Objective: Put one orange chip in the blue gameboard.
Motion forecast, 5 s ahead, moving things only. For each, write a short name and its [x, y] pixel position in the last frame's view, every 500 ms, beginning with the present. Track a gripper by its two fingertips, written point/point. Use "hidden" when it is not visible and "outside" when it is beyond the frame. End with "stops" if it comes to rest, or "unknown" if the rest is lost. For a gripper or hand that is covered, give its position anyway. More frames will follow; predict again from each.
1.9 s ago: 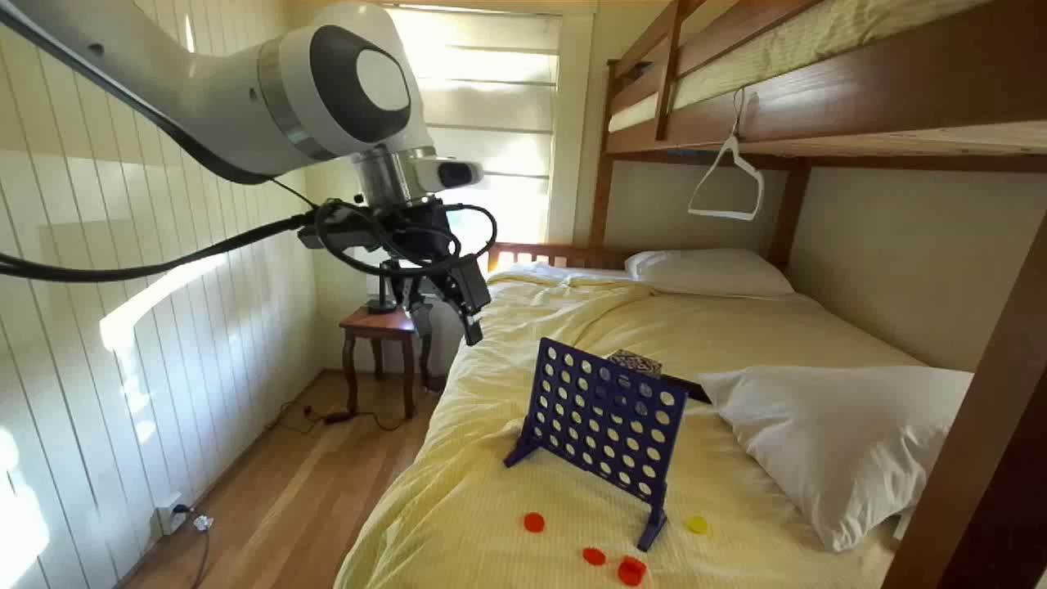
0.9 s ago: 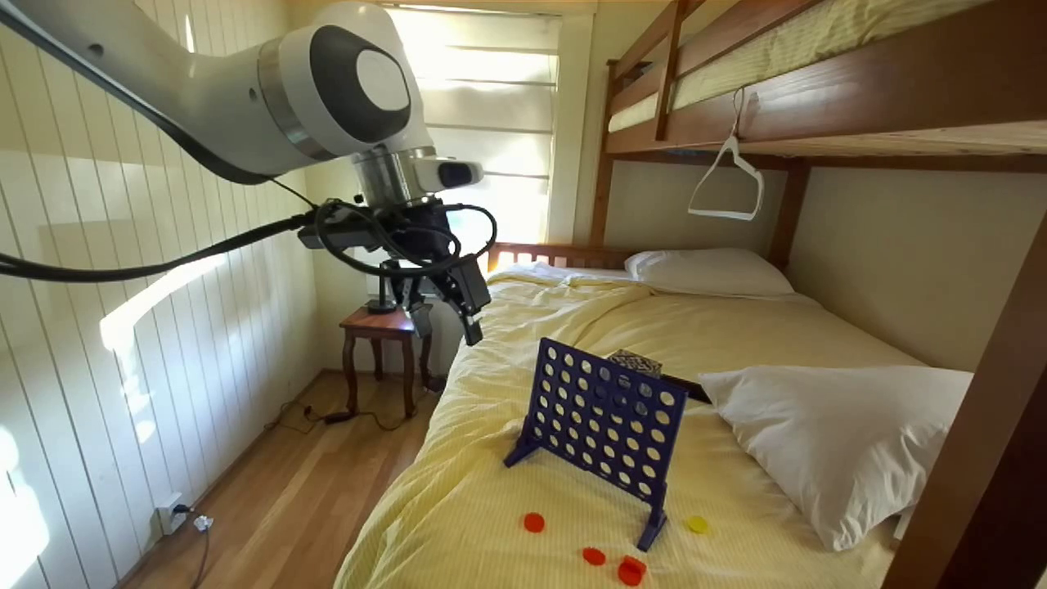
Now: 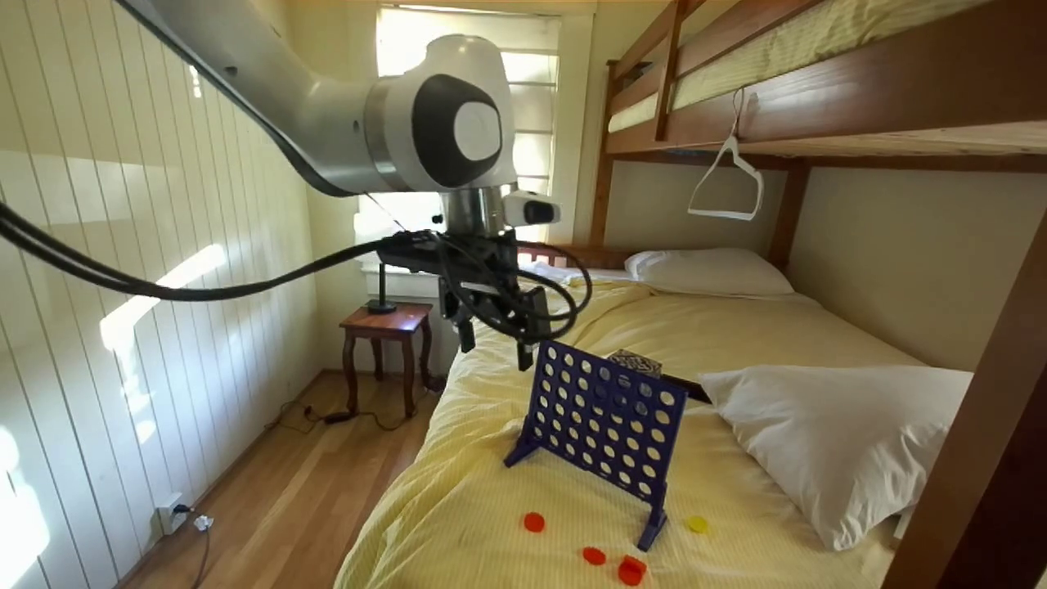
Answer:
gripper: [526, 366]/[473, 351] [540, 392]/[486, 373] [551, 440]/[501, 417] [566, 470]/[520, 444] [569, 475]/[525, 447] [560, 495]/[518, 468] [562, 506]/[520, 480] [564, 509]/[520, 484] [560, 519]/[516, 494] [549, 523]/[520, 506] [554, 529]/[516, 508]

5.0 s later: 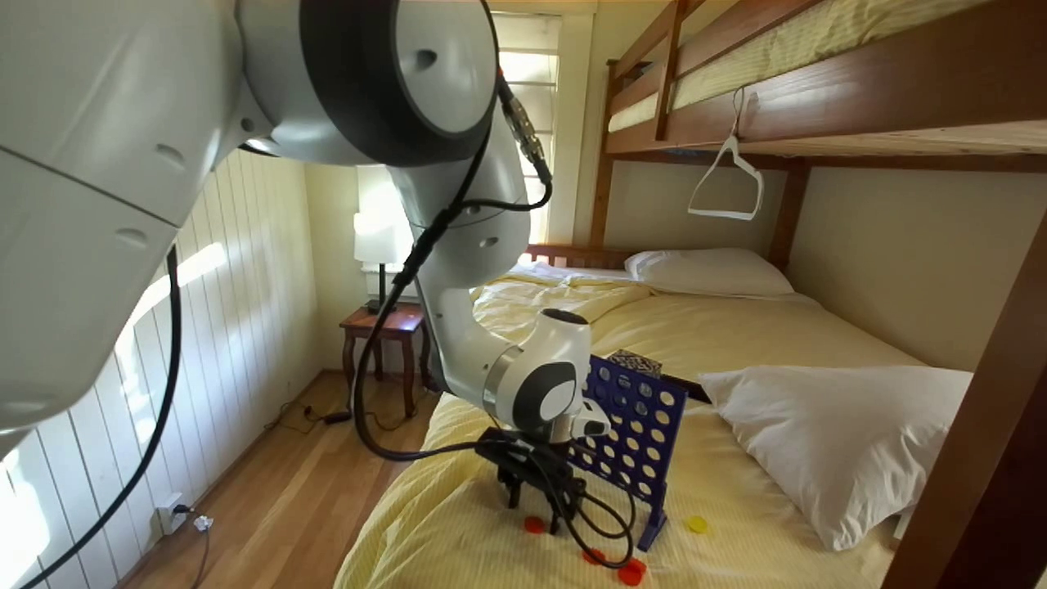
orange chip: [533, 525] [529, 524] [520, 527] [520, 527] [520, 527] [520, 527] [520, 527] [520, 527] [520, 527] [523, 521] [535, 482]
gripper: [554, 529]/[516, 508] [543, 527]/[528, 518] [538, 523]/[531, 519] [547, 529]/[514, 511] [544, 536]/[497, 511] [539, 537]/[503, 517] [537, 536]/[507, 519] [540, 536]/[508, 518] [534, 534]/[517, 525] [536, 529]/[519, 519] [538, 494]/[521, 485]

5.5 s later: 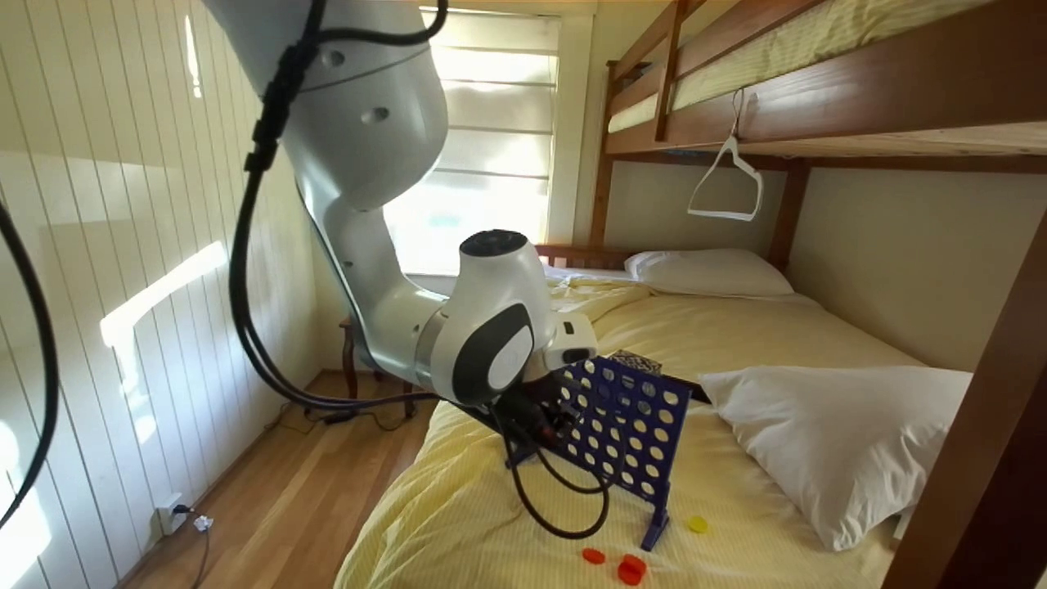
orange chip: [550, 432] [578, 396] [590, 367] [580, 355] [579, 355] [579, 355] [586, 346] [597, 331] [609, 328] [615, 335] [617, 337]
gripper: [557, 439]/[541, 430] [606, 395]/[588, 387] [605, 358]/[587, 351] [596, 351]/[579, 344] [596, 351]/[579, 344] [596, 351]/[579, 344] [603, 342]/[585, 335] [612, 323]/[594, 317] [626, 322]/[608, 315] [628, 330]/[609, 324] [629, 331]/[611, 326]

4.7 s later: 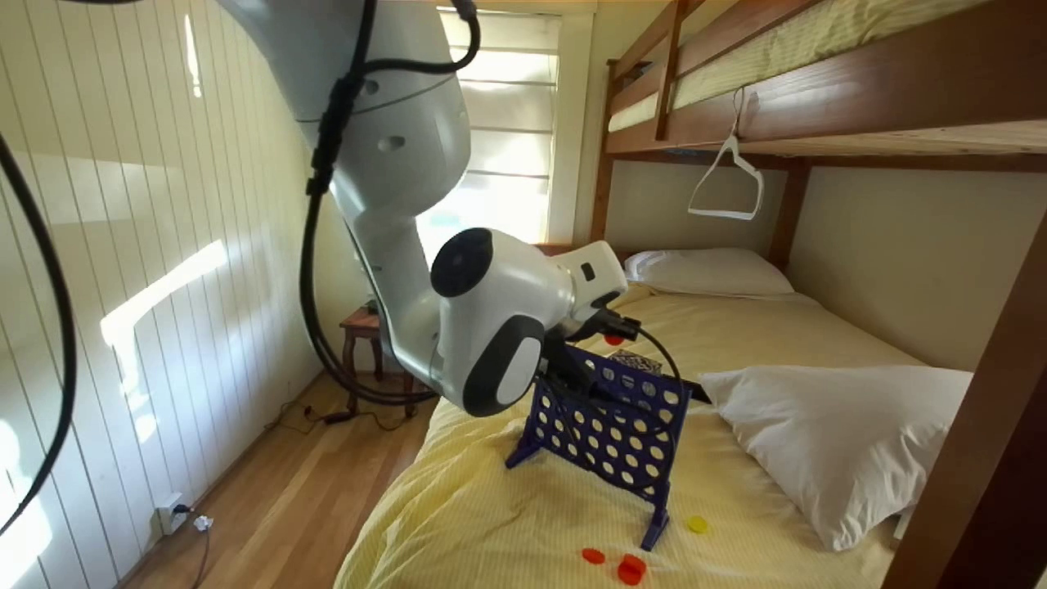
orange chip: [613, 337] [620, 339] [620, 344] [617, 348] [617, 352] [616, 355] [615, 357] [615, 357] [613, 358] [612, 360] [594, 432]
gripper: [626, 332]/[608, 326] [632, 332]/[613, 327] [632, 338]/[613, 333] [625, 341]/[607, 337] [625, 344]/[607, 340] [625, 346]/[607, 342] [624, 347]/[606, 343] [622, 347]/[605, 343] [621, 350]/[603, 345] stops

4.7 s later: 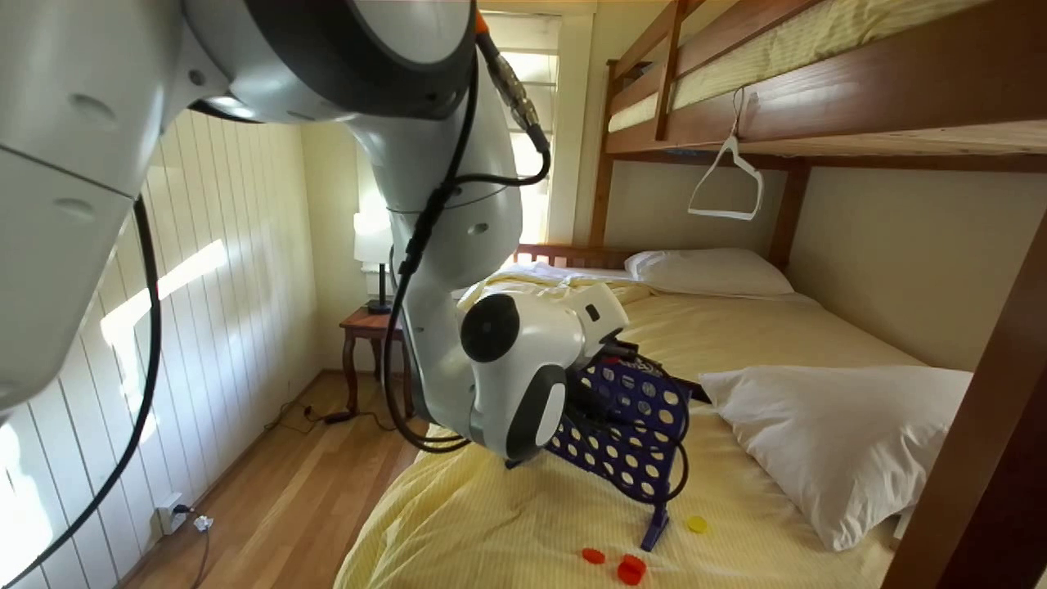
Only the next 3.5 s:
orange chip: [612, 360] [587, 461] stops
gripper: [620, 350]/[603, 346] [629, 356]/[590, 347] [630, 354]/[582, 343] [629, 346]/[580, 333] [626, 365]/[576, 347] [643, 390]/[587, 370] [649, 418]/[585, 400] [615, 398]/[551, 384]

